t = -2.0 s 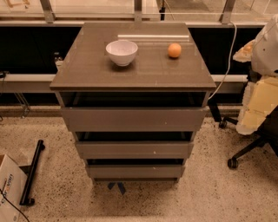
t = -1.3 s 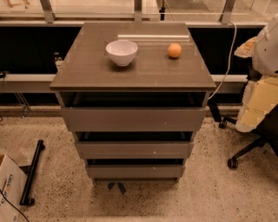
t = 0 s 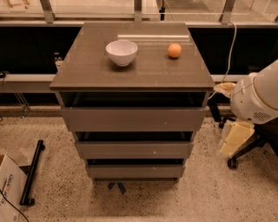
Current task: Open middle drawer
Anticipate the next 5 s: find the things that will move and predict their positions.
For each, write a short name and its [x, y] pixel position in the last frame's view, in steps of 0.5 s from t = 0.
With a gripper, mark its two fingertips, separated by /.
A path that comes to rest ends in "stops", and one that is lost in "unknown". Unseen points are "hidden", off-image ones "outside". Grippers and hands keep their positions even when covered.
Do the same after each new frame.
robot gripper: [215, 88]/[222, 156] [211, 93]/[217, 158] [200, 108]/[203, 167] [192, 118]/[190, 172] [185, 124]/[180, 174] [184, 126]/[177, 175] [183, 127]/[175, 175] [178, 134]/[168, 178] [176, 139]/[165, 180] [175, 138]/[165, 176] [175, 137]/[166, 170]

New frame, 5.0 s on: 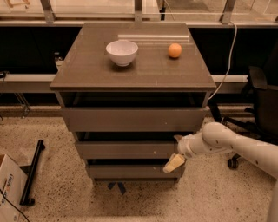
gray drawer: [134, 146] [134, 146] [134, 146] [134, 147] [134, 149] [134, 152] [134, 153] [134, 154] [134, 156] stops
robot gripper: [175, 137]/[166, 170] [173, 136]/[165, 167] [175, 137]/[164, 164] [174, 140]/[167, 159] [172, 143]/[169, 154] [171, 147]/[165, 166] [172, 143]/[164, 173] [172, 150]/[164, 178] [172, 156]/[165, 177] [172, 158]/[166, 178] [173, 154]/[164, 185]

